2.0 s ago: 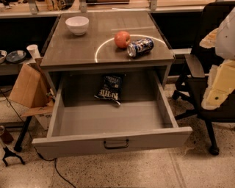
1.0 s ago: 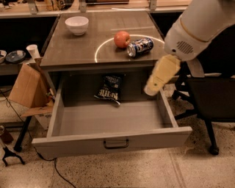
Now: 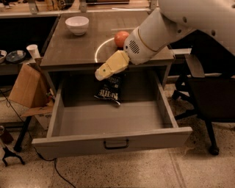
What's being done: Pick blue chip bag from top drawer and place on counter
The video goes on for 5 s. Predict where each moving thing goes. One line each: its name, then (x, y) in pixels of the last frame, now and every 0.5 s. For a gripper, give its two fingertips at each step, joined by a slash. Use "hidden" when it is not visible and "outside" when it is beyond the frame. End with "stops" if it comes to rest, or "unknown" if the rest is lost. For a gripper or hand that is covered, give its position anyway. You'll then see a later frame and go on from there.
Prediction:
robot gripper: (98, 77)/(131, 55) (98, 77)/(131, 55) (88, 84)/(119, 66) (76, 95)/(111, 78) (71, 98)/(109, 84) (69, 97)/(109, 87) (70, 95)/(111, 88) (77, 91)/(115, 88) (83, 89)/(119, 89) (89, 89)/(124, 92) (91, 91)/(125, 97)

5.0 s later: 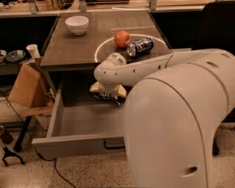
blue chip bag: (110, 88) (110, 88) (110, 88) (111, 88) (111, 88) (120, 87) (128, 86) (137, 85) (144, 85) (150, 81) (154, 73)
robot gripper: (91, 91)/(125, 97) (93, 93)/(122, 98) (96, 94)/(120, 98) (101, 94)/(117, 97) (105, 94)/(114, 96) (114, 94)/(123, 95) (123, 93)/(132, 94) (132, 95)/(142, 95) (140, 97)/(151, 95) (148, 95)/(159, 92) (155, 88)/(166, 85)

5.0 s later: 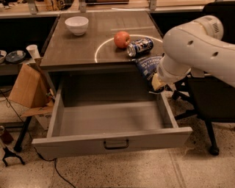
blue chip bag: (154, 73) (157, 58) (160, 47) (163, 35) (166, 24) (164, 15) (155, 10) (150, 10) (147, 10) (144, 10) (141, 10)
robot gripper: (155, 88)/(166, 85) (158, 74)/(169, 71) (162, 63)/(172, 59) (161, 52)/(172, 49) (161, 42)/(171, 39) (157, 32)/(167, 30) (147, 25)/(158, 24) (143, 24)/(153, 24) (141, 23)/(150, 23) (139, 21)/(147, 22) (136, 21)/(144, 22)

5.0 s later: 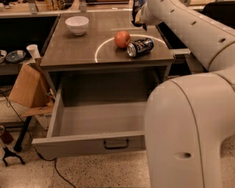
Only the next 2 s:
blue chip bag: (141, 10) (139, 11) (140, 12) (142, 18) (143, 32)
robot gripper: (136, 21)/(144, 22) (134, 22)/(142, 23) (134, 23)/(142, 24) (133, 22)/(150, 26) (125, 19)/(162, 29)

